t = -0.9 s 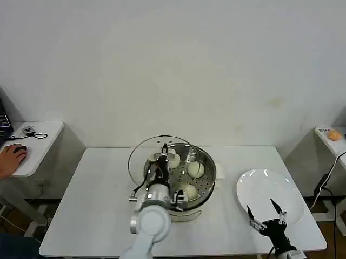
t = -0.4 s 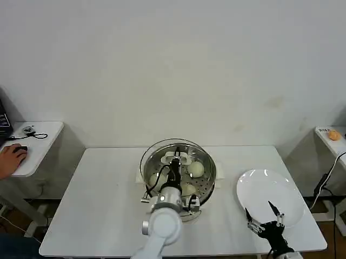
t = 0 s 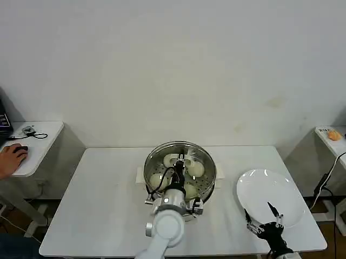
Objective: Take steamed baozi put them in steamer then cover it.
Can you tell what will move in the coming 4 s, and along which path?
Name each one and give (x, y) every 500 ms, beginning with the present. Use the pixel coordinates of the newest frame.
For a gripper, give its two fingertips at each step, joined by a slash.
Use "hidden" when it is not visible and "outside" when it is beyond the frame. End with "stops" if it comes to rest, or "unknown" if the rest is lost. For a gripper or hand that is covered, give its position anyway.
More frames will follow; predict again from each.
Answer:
robot's left gripper: (186, 152)/(186, 152) (187, 154)/(187, 154) (188, 147)/(188, 161) (188, 148)/(188, 162) (183, 151)/(184, 165) (141, 159)/(152, 172) (86, 178)/(109, 182) (79, 202)/(101, 201) (80, 211)/(103, 209)
robot's right gripper: (246, 206)/(266, 201) (246, 207)/(266, 202) (245, 208)/(265, 202) (244, 209)/(264, 203) (244, 210)/(264, 204) (246, 211)/(266, 205) (247, 212)/(267, 206) (245, 215)/(265, 210) (243, 217)/(264, 212)

